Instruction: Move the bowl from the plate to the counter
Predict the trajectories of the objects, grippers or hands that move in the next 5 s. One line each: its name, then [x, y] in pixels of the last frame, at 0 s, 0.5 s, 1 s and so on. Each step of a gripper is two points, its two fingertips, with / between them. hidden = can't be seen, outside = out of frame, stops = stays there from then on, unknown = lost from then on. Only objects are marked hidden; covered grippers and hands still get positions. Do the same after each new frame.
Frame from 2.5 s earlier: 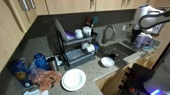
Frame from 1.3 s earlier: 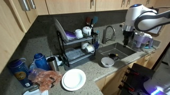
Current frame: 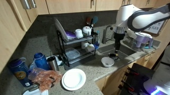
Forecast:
gripper: [115, 47]/[116, 53] [112, 50]/[111, 54] [105, 56]/[102, 58] [97, 62]/[94, 64] [91, 69]/[87, 71] [86, 70]/[81, 72] [85, 71]/[78, 73] [85, 73]/[77, 75] [83, 73]/[75, 75] [81, 72]/[74, 74] [82, 74]/[75, 76]

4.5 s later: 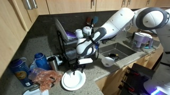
shallow white bowl: [72, 79] [72, 79] [70, 79] [69, 79] [68, 79] [68, 79] [68, 79] [68, 79] [66, 79] stops
large white plate: [74, 80] [73, 80] [73, 80] [72, 81] [71, 81] [71, 81] [71, 80] [71, 80] [69, 81] stops
gripper: [82, 73]/[74, 74] [82, 74]/[75, 76] [80, 75]/[77, 76] [79, 74]/[78, 74] [78, 74]/[77, 74] [78, 75]/[76, 75] [78, 75]/[73, 74] [78, 75]/[73, 74] [76, 77]/[74, 76] [75, 76]/[74, 76] [75, 75]/[74, 75]

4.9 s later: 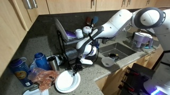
shallow white bowl: [65, 80] [67, 76] [71, 70] [78, 65] [83, 65] [86, 65] [88, 67] [91, 69] [92, 70] [92, 69] [92, 68]
gripper: [75, 75]/[74, 75] [75, 72]/[75, 72] [79, 66]/[78, 66] [86, 63]/[85, 63] [91, 62]/[90, 62] [93, 63]/[93, 63] [95, 65]/[95, 65] [97, 67]/[97, 67] [98, 67]/[98, 67] [97, 65]/[97, 65] [96, 64]/[96, 64]

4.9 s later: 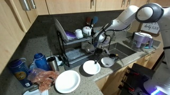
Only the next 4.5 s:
gripper: [96, 64]/[96, 64] [96, 65]/[95, 65] [96, 65]/[95, 65] [96, 65]/[96, 65] [97, 65]/[96, 65] [96, 64]/[96, 64] [96, 62]/[95, 61] [95, 60]/[93, 59] [96, 60]/[94, 59] [95, 61]/[94, 61]

